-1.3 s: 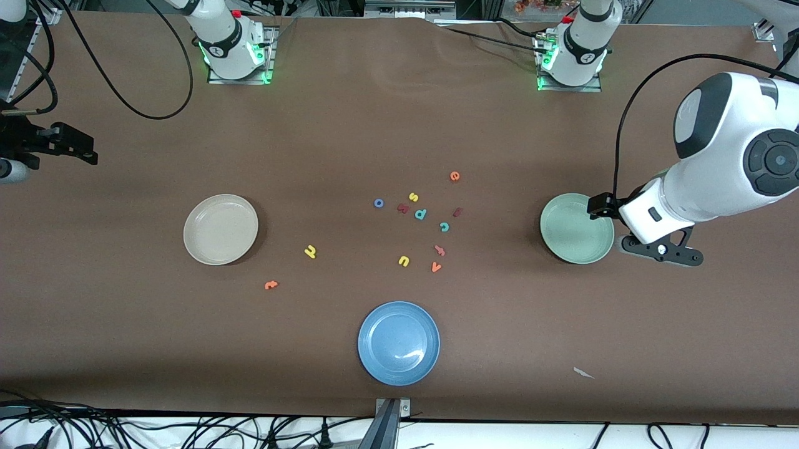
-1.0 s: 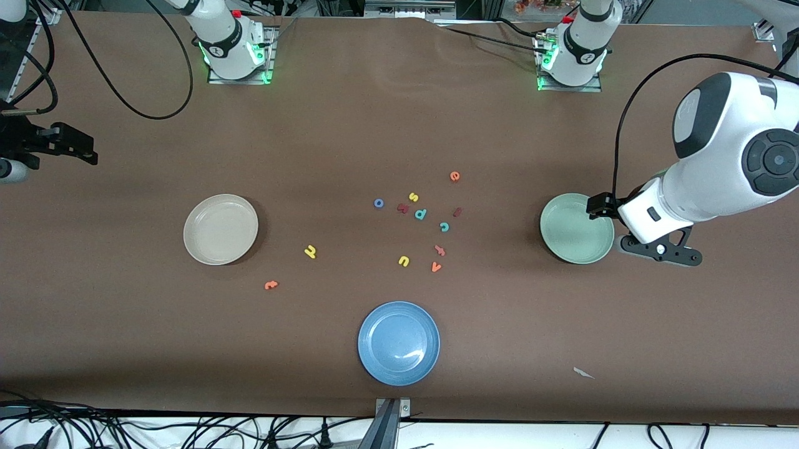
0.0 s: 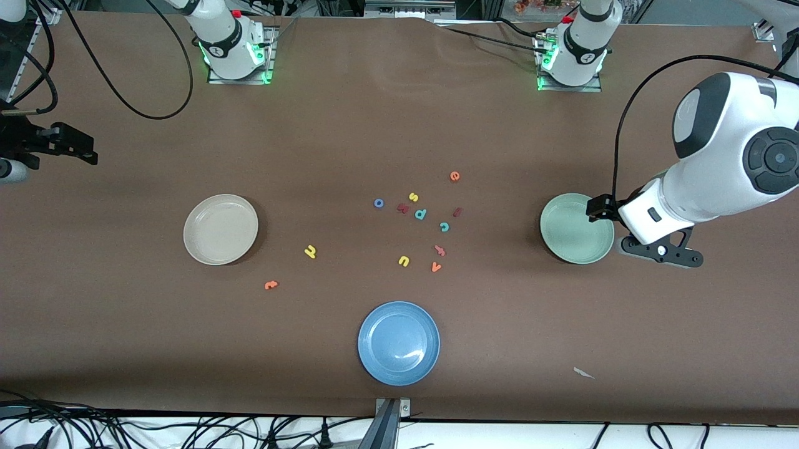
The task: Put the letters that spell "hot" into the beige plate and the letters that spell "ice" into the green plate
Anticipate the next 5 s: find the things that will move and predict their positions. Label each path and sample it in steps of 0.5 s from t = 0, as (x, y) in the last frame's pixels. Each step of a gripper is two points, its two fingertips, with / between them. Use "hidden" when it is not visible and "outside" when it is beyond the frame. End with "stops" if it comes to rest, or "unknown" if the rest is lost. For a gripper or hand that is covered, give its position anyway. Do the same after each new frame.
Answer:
robot's left gripper: (592, 217)/(636, 227) (592, 217)/(636, 227) (591, 217)/(635, 227) (540, 214)/(581, 221) (487, 209)/(525, 211) (453, 193)/(485, 191) (447, 178)/(477, 172) (444, 183)/(471, 175) (442, 177)/(465, 172) (445, 176)/(462, 173) (448, 176)/(457, 175)
robot's right gripper: (40, 164)/(93, 160) (40, 164)/(94, 160) (43, 164)/(96, 160) (54, 165)/(105, 160) (56, 170)/(106, 165) (45, 172)/(98, 168) (45, 168)/(99, 165) (121, 196)/(169, 184) (180, 231)/(222, 221) (206, 240)/(244, 231) (223, 259)/(258, 252)

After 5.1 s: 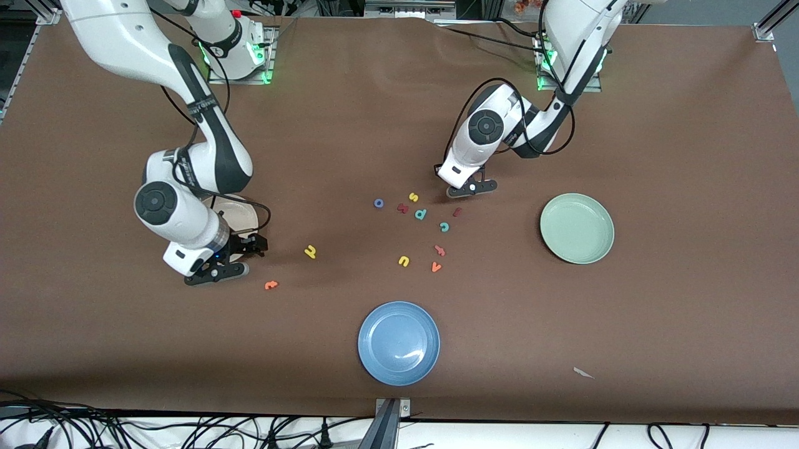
robot's left gripper: (447, 177)/(456, 176) (472, 188)/(483, 187) (546, 214)/(557, 214) (588, 218)/(598, 220) (587, 223)/(602, 226) (527, 217)/(561, 222) (449, 205)/(479, 209) (444, 212)/(472, 214) (446, 212)/(466, 213) (450, 212)/(456, 212) (458, 217)/(462, 217)
robot's right gripper: (226, 261)/(260, 254) (242, 275)/(276, 266) (249, 286)/(282, 277) (251, 292)/(283, 282) (254, 291)/(284, 283) (257, 291)/(282, 284) (260, 290)/(280, 285) (261, 290)/(276, 286) (262, 290)/(274, 286) (240, 277)/(253, 274) (210, 250)/(223, 247)

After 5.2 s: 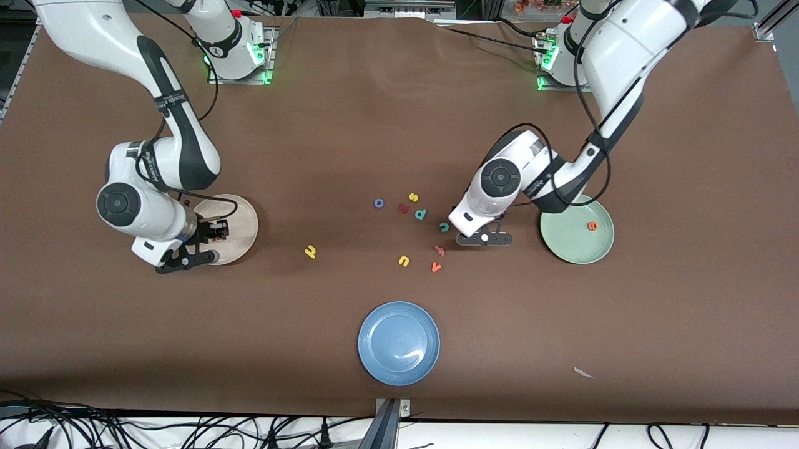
yellow letter h: (310, 252) (310, 252) (310, 252) (310, 252) (310, 252) (310, 252) (310, 252) (310, 252) (310, 252) (307, 252) (252, 249)
robot's left gripper: (471, 219)/(475, 219) (545, 228)/(549, 228) (579, 228)/(582, 229) (565, 228)/(578, 231) (533, 228)/(567, 230) (461, 226)/(493, 218) (437, 231)/(465, 220) (435, 232)/(458, 223) (437, 230)/(453, 223) (439, 228)/(447, 226) (447, 236)/(455, 233)
robot's right gripper: (206, 240)/(222, 237) (190, 234)/(225, 227) (234, 231)/(269, 226) (276, 243)/(309, 239) (288, 246)/(320, 242) (293, 249)/(321, 246) (297, 249)/(318, 247) (300, 250)/(317, 249) (304, 251)/(315, 250) (302, 252)/(312, 251) (230, 249)/(242, 247)

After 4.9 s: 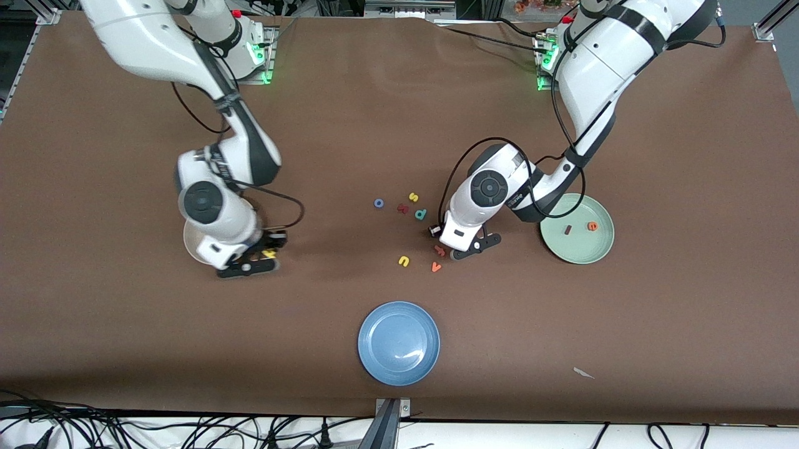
yellow letter h: (268, 254) (221, 237) (238, 229) hidden (241, 229) stops
robot's left gripper: (441, 233)/(448, 230) (495, 234)/(504, 232) (565, 235)/(575, 235) (569, 227)/(578, 228) (563, 220)/(571, 221) (555, 214)/(575, 217) (558, 219)/(592, 224) (575, 218)/(613, 222) (576, 218)/(614, 223) (585, 227)/(625, 230) (596, 232)/(638, 235)
robot's right gripper: (260, 251)/(271, 249) (215, 233)/(226, 230) (218, 219)/(234, 216) (231, 217)/(252, 214) (291, 205)/(313, 206) (340, 198)/(361, 202) (364, 201)/(383, 209) stops

